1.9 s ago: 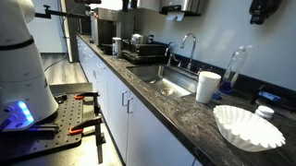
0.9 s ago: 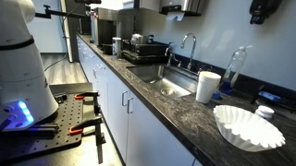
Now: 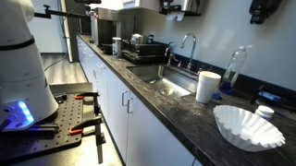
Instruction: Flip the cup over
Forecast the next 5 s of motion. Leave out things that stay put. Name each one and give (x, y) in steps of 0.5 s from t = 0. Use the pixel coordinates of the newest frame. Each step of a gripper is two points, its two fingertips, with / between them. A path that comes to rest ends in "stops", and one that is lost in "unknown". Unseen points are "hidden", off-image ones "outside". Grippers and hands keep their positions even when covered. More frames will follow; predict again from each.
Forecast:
gripper: (198, 5)/(171, 12) (198, 9)/(176, 14) (196, 14)/(175, 19) (198, 22)/(178, 26) (201, 42)/(185, 44) (200, 55)/(186, 56) (199, 66)/(185, 67) (198, 73)/(185, 73) (197, 75)/(184, 74) (195, 86)/(183, 85) (202, 90)/(188, 90)

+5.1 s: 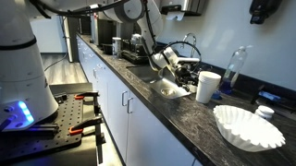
white foam cup stack: (207, 87) (208, 87) (209, 88) (209, 88) (209, 88) (212, 86) (215, 83) (222, 88) (227, 87) (222, 85) (217, 80)
gripper: (202, 90)/(189, 91) (206, 92)/(192, 92) (207, 92)/(193, 92) (212, 93)/(198, 93) (213, 94)/(199, 94) (213, 94)/(203, 94) (217, 91)/(206, 91) (222, 94)/(211, 95) (225, 92)/(215, 94) (219, 89)/(210, 91) (213, 84)/(205, 85)

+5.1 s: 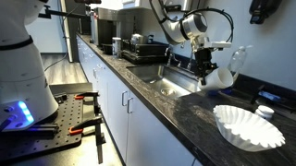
white foam cup stack: (216, 80) (213, 77) (211, 76) (209, 77) (207, 78) (209, 79) (210, 78) (208, 78) (204, 73) (201, 76) (198, 72)
gripper: (213, 83)/(204, 85) (209, 79)/(202, 81) (208, 78)/(200, 81) (203, 75)/(194, 78) (204, 73)/(194, 76) (207, 73)/(196, 76) (210, 71)/(198, 75) (210, 72)/(198, 76) (206, 68)/(195, 71) (202, 71)/(193, 74) (199, 67)/(190, 70)

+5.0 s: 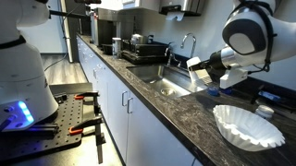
white foam cup stack: (198, 72) (204, 69) (207, 66) (207, 67) (206, 69) (206, 71) (206, 72) (208, 83) (206, 86) stops
gripper: (199, 67)/(190, 70) (205, 62)/(196, 65) (210, 60)/(200, 62) (211, 61)/(201, 63) (210, 62)/(200, 64) (210, 65)/(200, 67) (211, 66)/(201, 67) (214, 66)/(202, 67) (218, 64)/(204, 66) (224, 59)/(209, 62) (232, 51)/(216, 54)

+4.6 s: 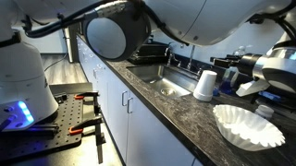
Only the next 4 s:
gripper: (226, 58)/(211, 60) (233, 49)/(217, 53) (230, 53)/(216, 57) (224, 54)/(211, 57) (217, 52)/(206, 56) (212, 53)/(202, 57) (213, 52)/(204, 57) (218, 50)/(209, 56) (218, 51)/(209, 56)

